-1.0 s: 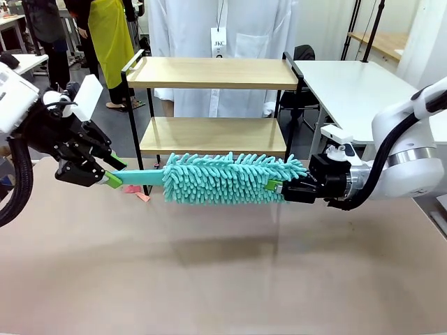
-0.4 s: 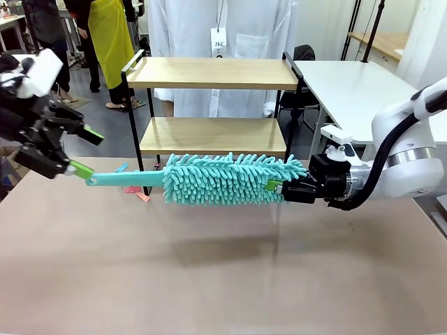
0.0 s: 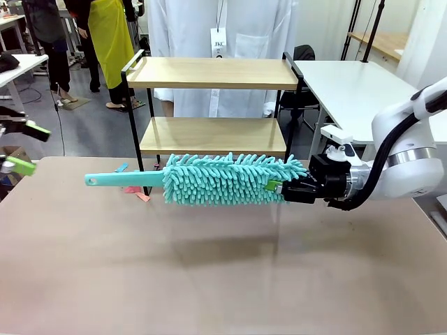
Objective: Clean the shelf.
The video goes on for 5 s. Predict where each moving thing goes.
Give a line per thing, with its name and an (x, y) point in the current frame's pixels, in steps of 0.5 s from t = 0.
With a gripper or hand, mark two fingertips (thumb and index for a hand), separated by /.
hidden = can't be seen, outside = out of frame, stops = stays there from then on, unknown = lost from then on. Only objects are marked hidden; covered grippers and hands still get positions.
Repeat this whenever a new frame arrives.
teal microfiber duster: (209, 179) (210, 177) (244, 107) (328, 23) (403, 17) (416, 36) (411, 63) (405, 90) (400, 117) stops
robot's left gripper: (33, 171)/(48, 139) (13, 177)/(29, 144) stops
robot's right gripper: (257, 181)/(259, 185) (259, 177)/(261, 181) (297, 119)/(299, 123) (370, 41)/(370, 42) (444, 30)/(441, 30) outside (431, 110)/(427, 109) (416, 130)/(413, 129) stops

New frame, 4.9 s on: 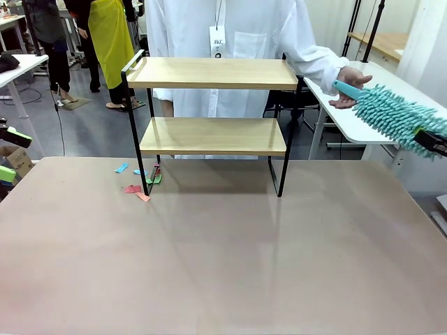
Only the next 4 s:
teal microfiber duster: (397, 117) (396, 115) (394, 114) (393, 114) (393, 115) (395, 110) (397, 104) (354, 101) (243, 100)
hand on the left: (175, 140)/(173, 151) (175, 140)/(173, 151) (175, 140)/(173, 151) (177, 139)/(175, 151) (182, 137)/(180, 149) (183, 138)/(181, 150) (184, 138)/(182, 150) (184, 139)/(183, 152) (183, 142)/(183, 155)
hand on the right: (372, 77)/(355, 103) (368, 80)/(352, 102) (364, 84)/(350, 100) (361, 86)/(349, 99) (361, 87)/(349, 100) (360, 88)/(349, 103) (359, 90)/(349, 106) (359, 91)/(349, 108) outside
robot's right gripper: (418, 130)/(414, 129) (420, 131)/(414, 129) (427, 126)/(414, 123) outside outside outside outside stops

